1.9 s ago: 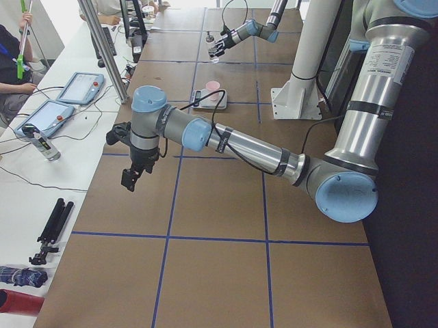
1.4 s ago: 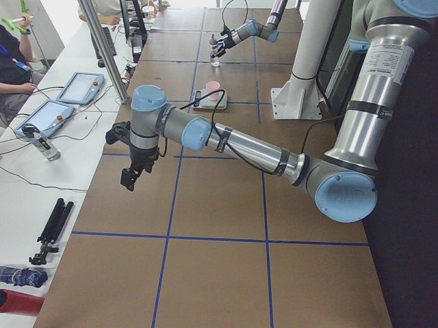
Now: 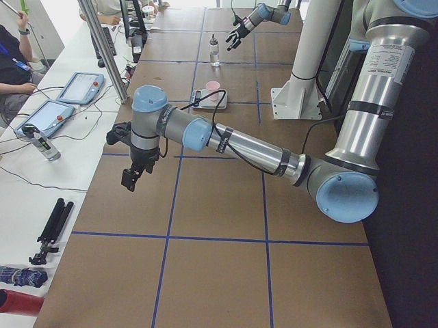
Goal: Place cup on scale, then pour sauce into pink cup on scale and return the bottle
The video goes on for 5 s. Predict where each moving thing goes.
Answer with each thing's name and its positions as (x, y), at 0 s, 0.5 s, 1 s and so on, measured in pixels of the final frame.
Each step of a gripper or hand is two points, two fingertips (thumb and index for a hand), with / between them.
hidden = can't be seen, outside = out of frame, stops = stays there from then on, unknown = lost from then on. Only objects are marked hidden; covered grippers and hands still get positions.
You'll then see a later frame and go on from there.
green and white reacher stick: (12, 9) (12, 13) (12, 18) (12, 23) (13, 24) (13, 26) (14, 27) (14, 23) (14, 19) (14, 16) (14, 14)
human hand (with wristwatch) on the left: (20, 15)/(26, 14) (20, 16)/(26, 14) (19, 16)/(25, 15) (19, 17)/(25, 16) (19, 17)/(25, 15) (19, 17)/(25, 15) (19, 17)/(25, 14) (15, 19)/(16, 15) (10, 20)/(8, 16) (12, 20)/(11, 15) (13, 19)/(14, 14)
robot's left gripper: (132, 190)/(149, 173) (132, 191)/(149, 174) (133, 192)/(150, 176) (133, 191)/(150, 175) (134, 193)/(151, 176) (146, 209)/(161, 190) (170, 249)/(184, 227) (184, 262)/(197, 239) (181, 259)/(194, 235) (179, 259)/(191, 234) (183, 255)/(189, 229)
robot's right gripper: (228, 51)/(227, 43) (235, 44)/(233, 36) (233, 33)/(231, 26) (227, 20)/(225, 15) (226, 10)/(223, 5) (230, 3)/outside (229, 1)/outside (223, 1)/outside (219, 2)/outside stops

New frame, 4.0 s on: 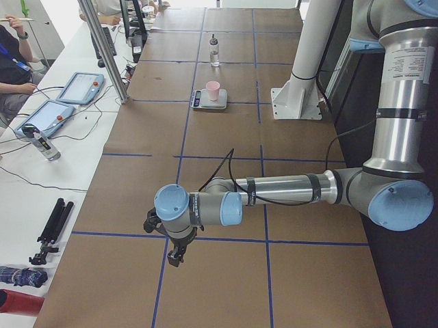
green and white reacher stick: (14, 19) (14, 17) (14, 14) (14, 15) (14, 23) (14, 32) (15, 35) (18, 34) (19, 32) (15, 30) (11, 28)
robot's left gripper: (181, 260)/(194, 236) (178, 259)/(190, 234) (182, 255)/(189, 229) stops

